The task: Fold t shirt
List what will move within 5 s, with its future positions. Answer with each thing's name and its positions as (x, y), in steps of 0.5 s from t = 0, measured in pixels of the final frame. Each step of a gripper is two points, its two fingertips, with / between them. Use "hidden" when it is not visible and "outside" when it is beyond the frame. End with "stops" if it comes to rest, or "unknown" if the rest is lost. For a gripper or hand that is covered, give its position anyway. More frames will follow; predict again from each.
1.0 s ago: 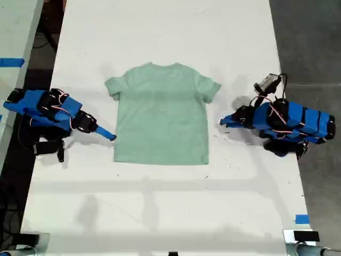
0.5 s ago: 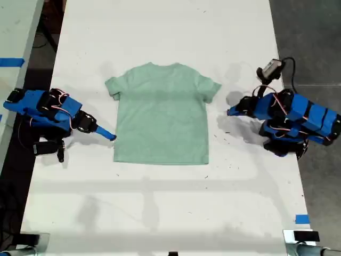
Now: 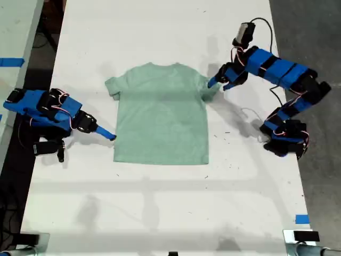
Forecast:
robot's right gripper: (222, 85)/(232, 88) (226, 82)/(235, 86) (219, 75)/(221, 75) (179, 82)/(181, 82) (192, 58)/(200, 60) (231, 83)/(232, 84) (228, 115)/(229, 116) stops

